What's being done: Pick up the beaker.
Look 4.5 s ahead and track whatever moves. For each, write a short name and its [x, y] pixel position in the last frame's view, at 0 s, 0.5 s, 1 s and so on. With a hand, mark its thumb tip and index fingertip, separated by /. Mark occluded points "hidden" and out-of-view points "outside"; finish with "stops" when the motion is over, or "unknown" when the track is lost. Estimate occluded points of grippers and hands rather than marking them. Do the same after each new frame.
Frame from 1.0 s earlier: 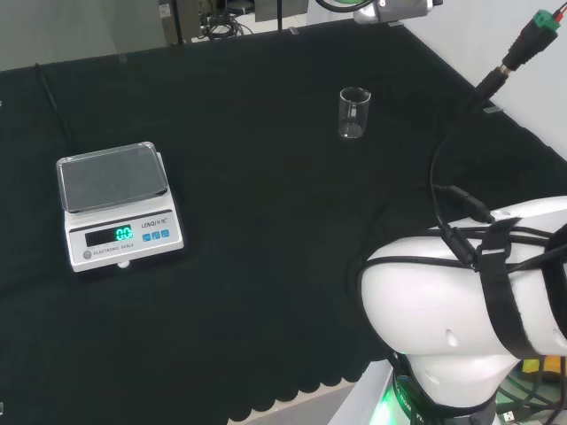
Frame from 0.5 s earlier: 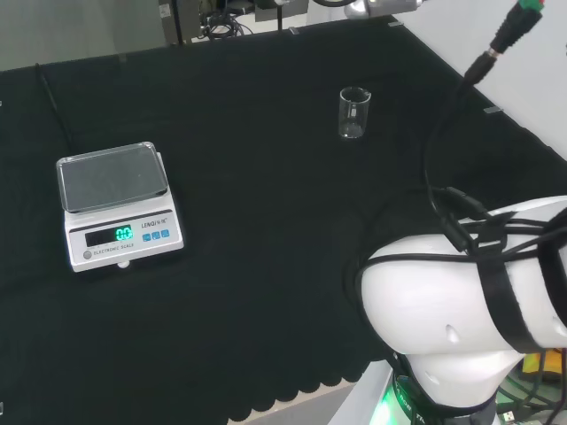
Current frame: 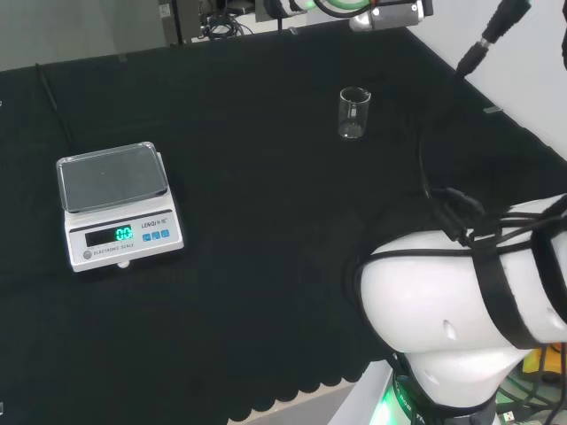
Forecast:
white and black robot hand: [270, 12]/[344, 3] [284, 24]/[349, 12] [303, 42]/[359, 27] [326, 53]/[372, 39] [328, 68]/[371, 53] [330, 83]/[370, 67] [330, 97]/[367, 80] [325, 106]/[361, 88] [329, 115]/[361, 95] [332, 121]/[361, 101]

